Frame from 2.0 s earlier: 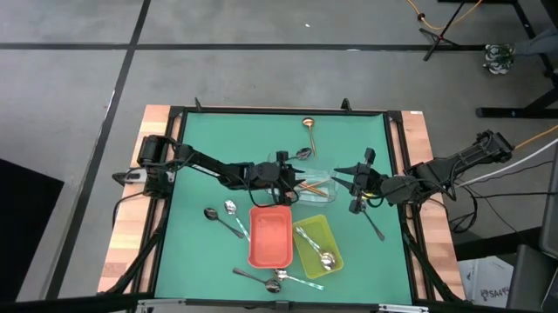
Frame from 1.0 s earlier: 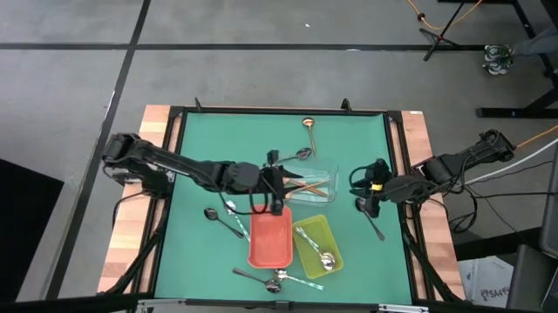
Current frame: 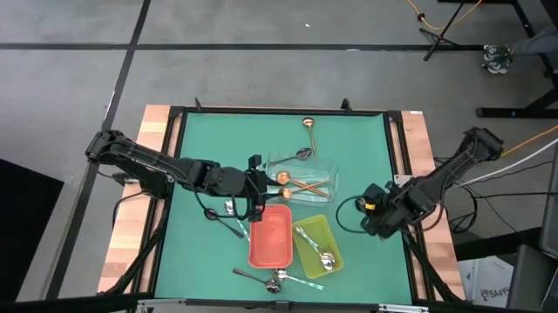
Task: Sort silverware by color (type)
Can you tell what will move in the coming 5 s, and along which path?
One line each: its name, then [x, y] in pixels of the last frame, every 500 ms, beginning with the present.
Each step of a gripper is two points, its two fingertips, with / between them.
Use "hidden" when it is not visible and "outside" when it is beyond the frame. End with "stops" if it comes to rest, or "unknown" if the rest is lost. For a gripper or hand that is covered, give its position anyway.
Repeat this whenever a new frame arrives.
black spoon: [370, 219] [370, 219] [370, 219] [370, 219] [370, 219] [369, 220] [365, 226] [349, 231] [320, 230] [290, 230] [278, 231]
robot's left gripper: [283, 186]/[283, 193] [283, 186]/[283, 193] [283, 186]/[283, 193] [283, 186]/[283, 193] [283, 186]/[283, 193] [281, 196]/[280, 204] [264, 211]/[263, 218] [257, 222]/[255, 230] [249, 227]/[248, 235] [236, 229]/[237, 236] [236, 230]/[236, 237]
robot's right gripper: [364, 211]/[367, 206] [366, 215]/[369, 210] [367, 217]/[370, 213] [367, 216]/[371, 212] [368, 215]/[370, 213] [369, 214]/[369, 214] [364, 221]/[364, 221] [349, 221]/[349, 221] [314, 216]/[314, 216] [281, 230]/[281, 230] [273, 236]/[273, 236]

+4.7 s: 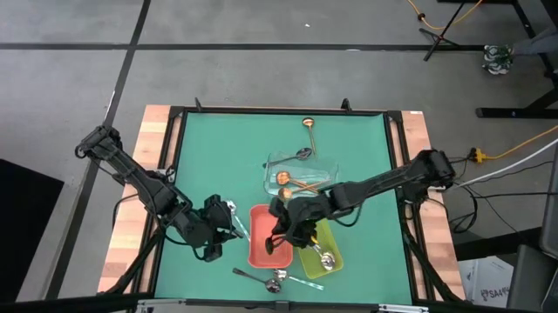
robot's left gripper: [236, 230]/[236, 237] [236, 229]/[236, 236] [236, 229]/[236, 236] [236, 229]/[236, 236] [236, 229]/[236, 236] [236, 230]/[236, 236] [235, 231]/[235, 238] [236, 232]/[236, 239] [228, 229]/[228, 236] [229, 227]/[228, 233] [226, 224]/[225, 230]
robot's right gripper: [274, 233]/[274, 233] [273, 238]/[273, 238] [274, 239]/[274, 239] [273, 238]/[273, 238] [272, 234]/[270, 233] [272, 235]/[268, 232] [269, 234]/[265, 231] [279, 229]/[275, 225] [304, 221]/[300, 217] [322, 214]/[318, 209] [343, 199]/[342, 193]

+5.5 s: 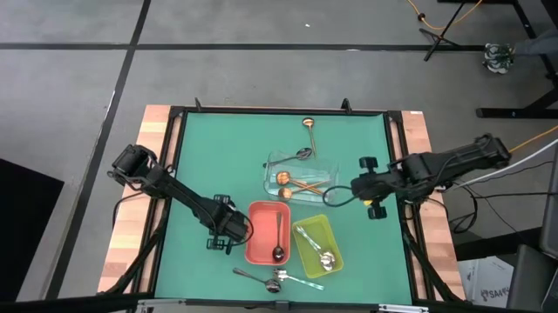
black spoon: hidden [221, 229] [214, 240] [217, 258] [249, 247] [265, 235] [271, 234] [272, 235] [271, 237] stops
robot's left gripper: [220, 222]/[220, 227] [219, 227]/[219, 227] [216, 242]/[216, 242] [221, 262]/[221, 262] [255, 253]/[255, 253] [277, 223]/[277, 223] [275, 228]/[275, 228] [273, 236]/[273, 236] stops
robot's right gripper: [356, 194]/[356, 189] [344, 202]/[343, 196] [341, 205]/[340, 199] stops

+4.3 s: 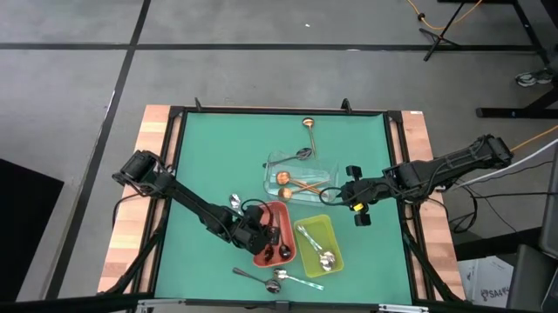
robot's left gripper: [271, 234]/[275, 235] [271, 234]/[275, 235] [272, 233]/[276, 234] [272, 228]/[274, 232] [262, 232]/[263, 237] [240, 220]/[240, 225] [234, 210]/[232, 214] [240, 209]/[239, 213] [241, 212]/[239, 216] stops

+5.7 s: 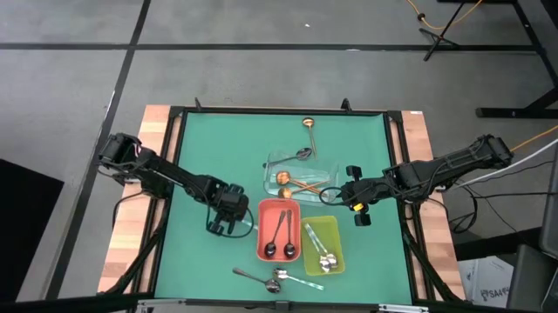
silver spoon with patterned handle: [238, 218] [235, 226] [235, 230] [244, 226] [255, 220] [272, 209] [290, 197] [305, 188] stops
robot's left gripper: [234, 218]/[234, 219] [229, 226]/[229, 226] [227, 229]/[227, 230] [229, 229]/[229, 229] [239, 220]/[239, 221] [285, 200]/[285, 200] [300, 190]/[300, 191] stops
robot's right gripper: [338, 203]/[337, 198] [338, 203]/[337, 198] [338, 203]/[337, 198] [338, 203]/[337, 198] [335, 204]/[335, 198] [322, 204]/[322, 198] [314, 200]/[313, 194] [312, 190]/[312, 183] [309, 193]/[309, 186] [300, 196]/[300, 189] [300, 197]/[300, 190]

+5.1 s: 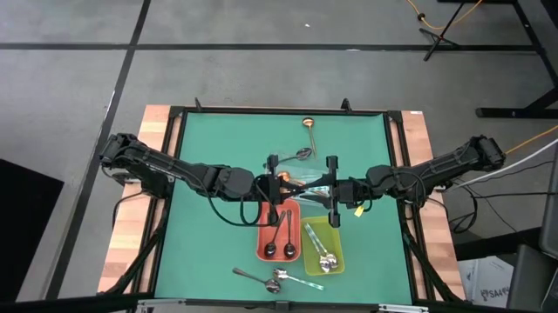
silver spoon with patterned handle: [306, 190] [306, 191] [305, 191] [314, 198] [322, 223] [323, 239] [324, 246] stops
robot's left gripper: [305, 189]/[305, 190] [304, 190]/[304, 191] [304, 188]/[304, 193] [297, 190]/[297, 198] stops
robot's right gripper: [300, 197]/[300, 190] [300, 194]/[300, 193] [300, 192]/[300, 192] [307, 198]/[307, 198] [317, 225]/[317, 225] [320, 239]/[320, 239] [319, 239]/[319, 238] [318, 237]/[318, 237] [317, 238]/[318, 235] stops

